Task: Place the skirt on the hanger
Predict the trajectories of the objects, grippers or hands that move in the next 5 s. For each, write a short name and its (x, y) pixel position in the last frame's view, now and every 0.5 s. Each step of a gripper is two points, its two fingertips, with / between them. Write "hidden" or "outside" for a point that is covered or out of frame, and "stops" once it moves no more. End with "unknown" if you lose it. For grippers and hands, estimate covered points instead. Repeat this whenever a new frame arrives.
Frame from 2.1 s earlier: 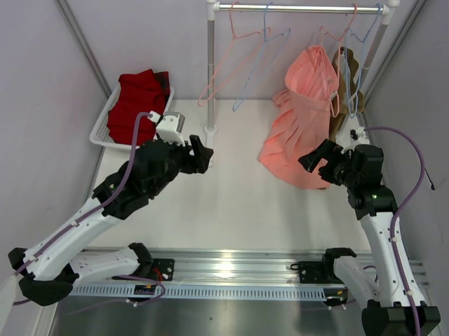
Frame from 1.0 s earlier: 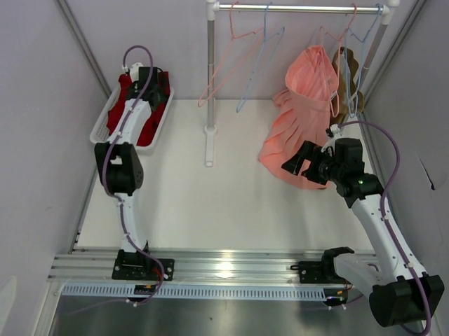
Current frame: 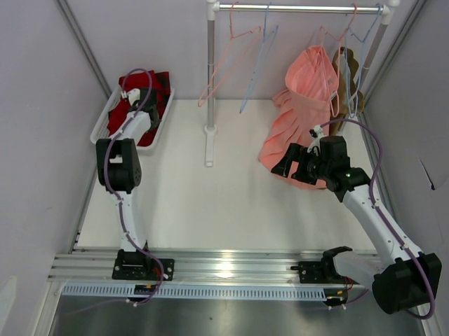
red skirt: (136, 108) (144, 107) (158, 111) (175, 143) (192, 174) (198, 184) (198, 186) (210, 194) (227, 184) (235, 183) (242, 187)
robot's left gripper: (149, 128)/(149, 128) (153, 117)/(153, 117) (152, 100)/(152, 100) (162, 107)/(162, 107) (203, 166)/(203, 166) (211, 194)/(211, 194) (214, 195)/(214, 195) (215, 188)/(215, 188) (219, 166)/(219, 166) (204, 172)/(204, 172) (213, 177)/(223, 179)
robot's right gripper: (272, 170)/(291, 176) (272, 170)/(291, 174) (273, 167)/(291, 170) (272, 165)/(291, 168) (265, 171)/(284, 172) (235, 205)/(256, 203) (229, 201)/(247, 202) (243, 180)/(243, 180) (251, 153)/(251, 153) (265, 137)/(265, 137) (250, 148)/(250, 148)

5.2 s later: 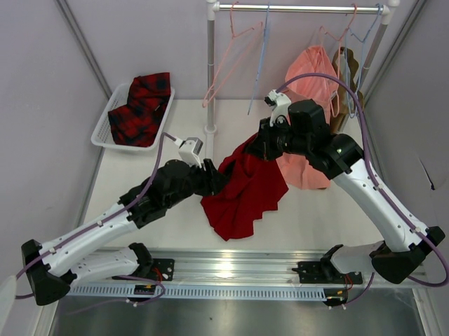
red skirt: (245, 188) (245, 189) (245, 189) (246, 190) (245, 195) (244, 202) (243, 206) (243, 206) (243, 205) (241, 195) (243, 191)
robot's left gripper: (218, 177)/(228, 178) (220, 173)/(229, 174) (221, 173)/(230, 175) (226, 176)/(230, 176) (221, 154)/(221, 154) (210, 167)/(210, 167) (206, 204)/(206, 204) (206, 204)/(206, 204) (206, 204)/(206, 204) (214, 189)/(214, 189) (210, 189)/(210, 189)
robot's right gripper: (248, 149)/(248, 149) (247, 150)/(247, 150) (247, 150)/(247, 150) (248, 151)/(248, 151) (274, 134)/(274, 134) (266, 160)/(266, 160) (268, 207)/(274, 207) (264, 225)/(278, 224) (270, 239)/(279, 240) (270, 169)/(270, 169) (269, 176)/(269, 176)

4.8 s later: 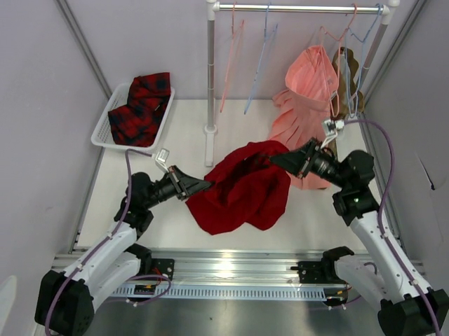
red skirt: (240, 188) (248, 199) stops
robot's left gripper: (209, 183)/(209, 183) (211, 198)/(211, 198) (209, 198)/(210, 197) (201, 201)/(206, 198) (198, 200)/(205, 198) (196, 193)/(204, 191) (195, 192)/(204, 191) (193, 192)/(202, 191) stops
robot's right gripper: (271, 156)/(271, 156) (272, 217)/(272, 217) (273, 219)/(275, 220) (271, 208)/(279, 209) (266, 208)/(277, 208) (266, 164)/(280, 165) (259, 79)/(277, 82) (251, 52)/(271, 55) (257, 61)/(271, 62) (263, 58)/(275, 58) (263, 57)/(274, 57)

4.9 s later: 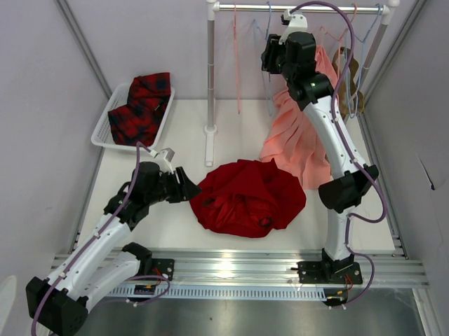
light blue wire hanger: (265, 59) (271, 57) (279, 56) (286, 56) (290, 116) (277, 180) (271, 211) (271, 215) stops
robot's left gripper: (191, 191)/(200, 190) (192, 191)/(201, 190) (192, 191)/(199, 190) (191, 188)/(199, 187) (195, 192)/(203, 192) (200, 202)/(206, 202) (197, 204)/(203, 203) (201, 205)/(206, 204) (203, 203)/(206, 202) (206, 199)/(206, 199) (208, 198)/(208, 198)
robot's right gripper: (264, 56)/(274, 56) (264, 61)/(267, 61) (266, 57)/(266, 57) (281, 51)/(281, 51) (299, 114)/(299, 114) (272, 188)/(272, 188) (269, 218)/(269, 218) (267, 223)/(267, 223) stops

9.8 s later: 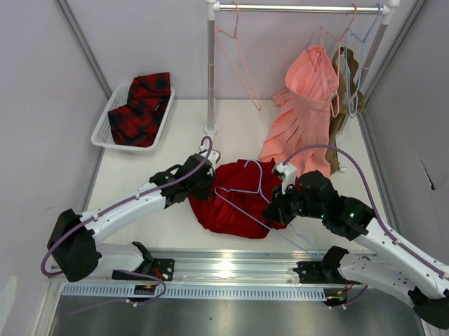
light blue wire hanger: (265, 208) (264, 209) (263, 210) (262, 212) (262, 213) (262, 213) (262, 213) (261, 215) stops
robot's right gripper: (262, 213)/(262, 213) (261, 215)/(261, 215) (260, 217)/(260, 217) (259, 219)/(259, 219) (258, 216)/(258, 216) (258, 218)/(258, 218) (259, 220)/(259, 220) (258, 222)/(258, 222) stops

